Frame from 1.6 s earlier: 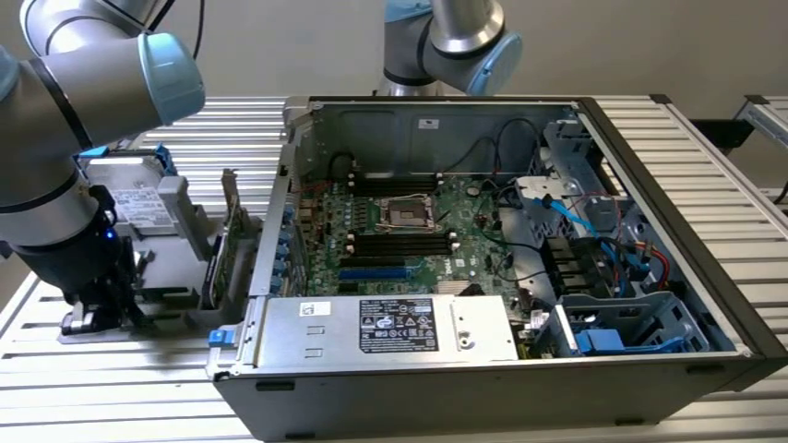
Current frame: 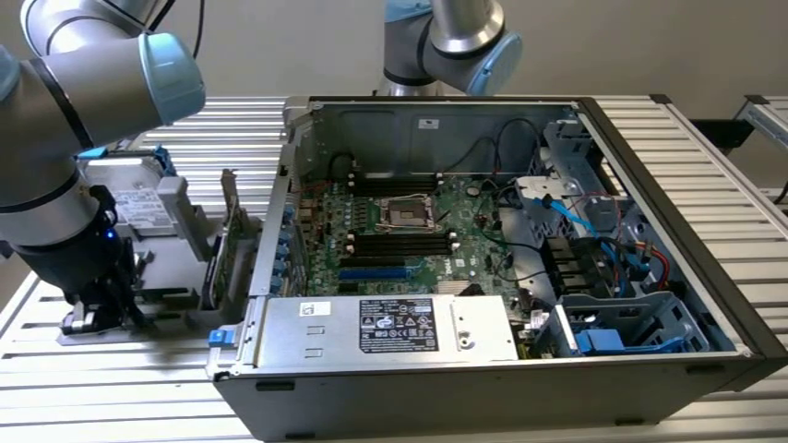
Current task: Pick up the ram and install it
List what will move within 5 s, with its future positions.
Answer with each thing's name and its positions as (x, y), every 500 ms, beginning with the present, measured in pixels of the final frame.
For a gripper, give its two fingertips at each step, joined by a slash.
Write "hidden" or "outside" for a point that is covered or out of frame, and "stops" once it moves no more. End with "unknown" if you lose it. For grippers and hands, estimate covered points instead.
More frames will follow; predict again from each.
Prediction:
green RAM stick: (127, 322) (127, 322) (127, 320) (126, 317) (123, 315) (119, 312) (113, 306) (107, 300) (101, 293) (97, 283) (97, 274)
gripper: (132, 322)/(131, 325) (133, 321)/(132, 324) (132, 320)/(131, 323) (130, 317)/(129, 320) (127, 315)/(126, 318) (125, 312)/(124, 315) (120, 307)/(119, 310) (114, 300)/(113, 303) (108, 292)/(107, 295) (106, 285)/(105, 288) (103, 274)/(102, 277)

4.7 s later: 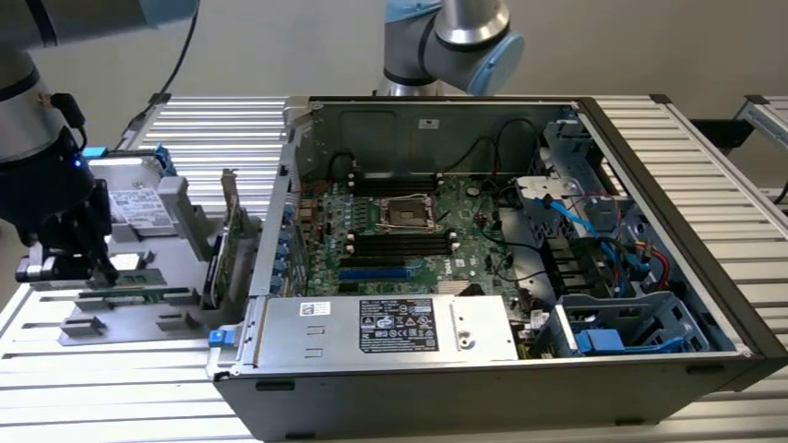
green RAM stick: (96, 279) (98, 270) (103, 262) (110, 256) (117, 250) (126, 240) (136, 229) (146, 218) (157, 209) (168, 202) (180, 195)
gripper: (105, 281)/(103, 284) (105, 270)/(103, 273) (113, 260)/(111, 264) (122, 254)/(121, 258) (130, 248)/(129, 251) (139, 242)/(138, 245) (149, 231)/(148, 234) (158, 218)/(157, 221) (166, 206)/(165, 208) (175, 194)/(174, 197) (186, 188)/(185, 191)

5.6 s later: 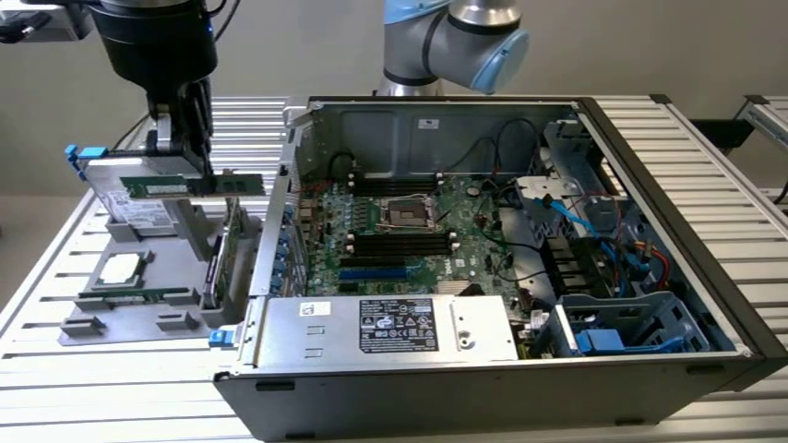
green RAM stick: (193, 186) (207, 184) (220, 182) (235, 181) (251, 179) (271, 177) (291, 175) (309, 172) (329, 167) (348, 164) (362, 163)
gripper: (203, 186)/(202, 189) (216, 184)/(216, 187) (230, 183)/(229, 185) (244, 181)/(243, 184) (260, 179)/(259, 182) (278, 178)/(278, 181) (297, 177)/(297, 179) (316, 173)/(316, 176) (334, 169)/(335, 171) (354, 164)/(355, 167) (374, 161)/(374, 163)

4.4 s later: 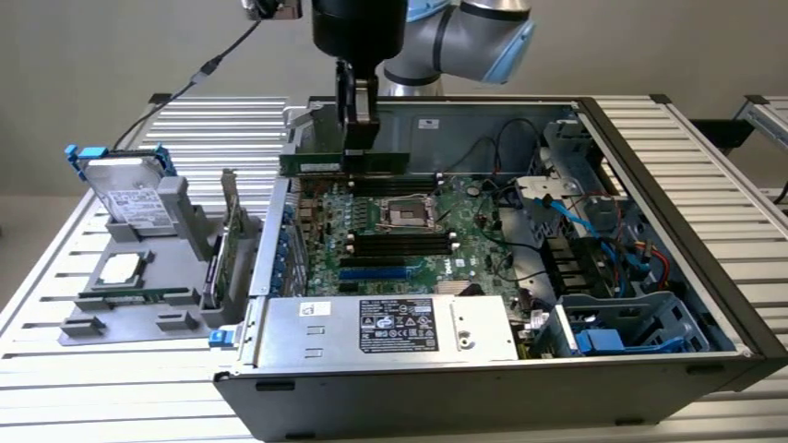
green RAM stick: (345, 164) (359, 163) (374, 163) (388, 163) (396, 164) (396, 169) (398, 172) (399, 175) (401, 178) (402, 182) (403, 185)
gripper: (350, 165)/(350, 167) (370, 162)/(371, 164) (387, 159)/(387, 161) (398, 160)/(398, 162) (402, 165)/(402, 167) (402, 170)/(402, 172) (404, 172)/(405, 174) (406, 175)/(406, 177) (407, 178)/(407, 180) (408, 182)/(408, 184) (408, 185)/(408, 188)

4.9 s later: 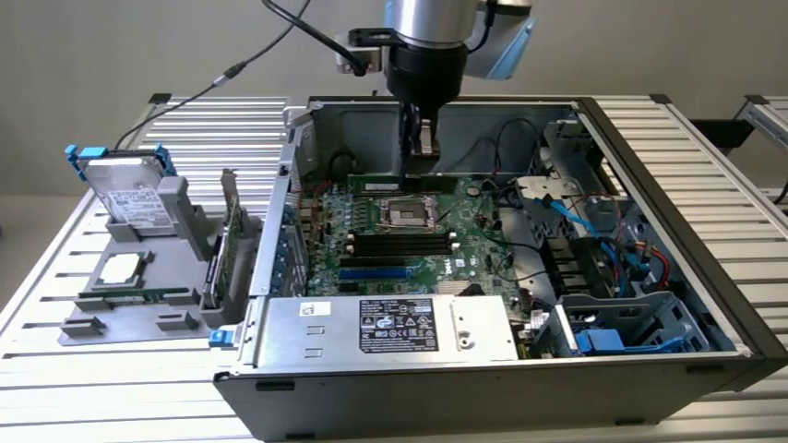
green RAM stick: (403, 185) (405, 188) (406, 191) (406, 194) (407, 197) (408, 202) (407, 208) (407, 212) (407, 216) stops
gripper: (408, 185)/(408, 187) (409, 188)/(409, 190) (410, 191)/(411, 193) (412, 194)/(412, 196) (413, 198)/(413, 200) (413, 203)/(414, 205) (413, 208)/(414, 210) (414, 212)/(414, 214) (414, 215)/(414, 217) (411, 219)/(412, 221) (410, 224)/(411, 226)

